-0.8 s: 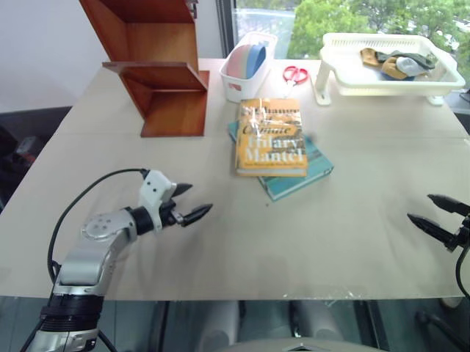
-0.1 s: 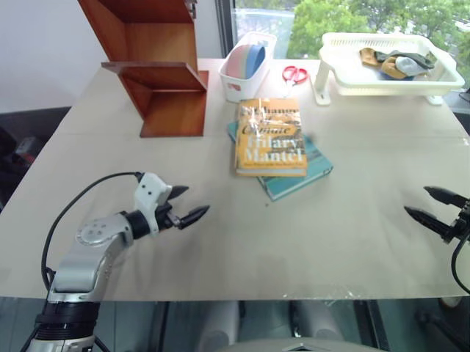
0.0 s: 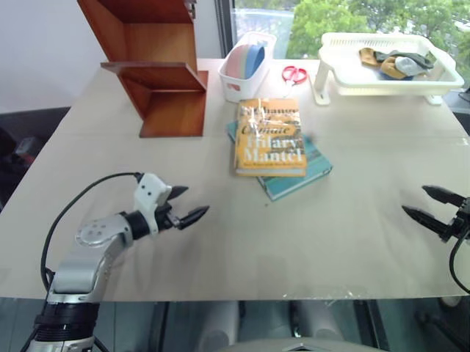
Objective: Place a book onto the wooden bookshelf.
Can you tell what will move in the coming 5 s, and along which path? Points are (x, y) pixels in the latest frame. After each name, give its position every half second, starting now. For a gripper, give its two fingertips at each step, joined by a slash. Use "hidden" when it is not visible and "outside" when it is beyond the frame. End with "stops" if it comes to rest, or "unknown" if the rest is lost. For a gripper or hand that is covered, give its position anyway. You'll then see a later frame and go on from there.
yellow book: (269, 137) (268, 137) (251, 150) (235, 162) (234, 184) (233, 190) (219, 189) (209, 188) (209, 188) (211, 189) (209, 175)
teal book: (280, 152) (278, 152) (261, 173) (244, 194) (248, 216) (249, 222) stops
left gripper: (189, 188)/(210, 206) (176, 175)/(197, 197) (149, 170)/(169, 197) (122, 164)/(141, 196) (123, 170)/(142, 199) (139, 173)/(156, 196) (130, 176)/(145, 199) (131, 176)/(144, 195) (158, 170)/(163, 173) (178, 185)/(182, 178) (182, 179)/(184, 169)
right gripper: (422, 186)/(401, 205) (391, 173)/(374, 191) (344, 173)/(331, 195) (298, 173)/(288, 198) (300, 189)/(297, 217) (300, 191)/(299, 224) (269, 192)/(271, 229) (274, 187)/(279, 227) (322, 169)/(324, 215) (333, 165)/(333, 212) (339, 156)/(338, 204)

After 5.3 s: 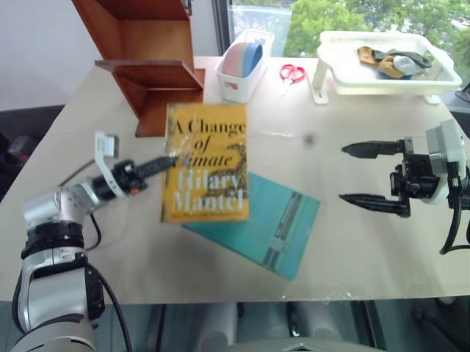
yellow book: (206, 161) (221, 69) (226, 7) (198, 22) (170, 38) (168, 46) (170, 48) (169, 48) stops
teal book: (252, 222) (253, 219) (253, 216) (252, 216) (252, 215) (254, 214) stops
left gripper: (178, 168)/(179, 158) (196, 75)/(193, 66) (208, 11)/(202, 5) (186, 20)/(186, 29) (163, 29)/(169, 53) (152, 34)/(167, 62) (158, 37)/(192, 80) (246, 63)/(281, 80) (231, 60)/(266, 68) (194, 89)/(230, 93) (162, 128)/(201, 131)
right gripper: (341, 150)/(339, 196) (371, 104)/(370, 143) (397, 67)/(400, 101) (399, 67)/(404, 100) (401, 66)/(409, 100) (400, 71)/(408, 104) (403, 78)/(410, 108) (410, 80)/(416, 111) (421, 83)/(426, 116) (410, 105)/(413, 136) (394, 137)/(395, 163)

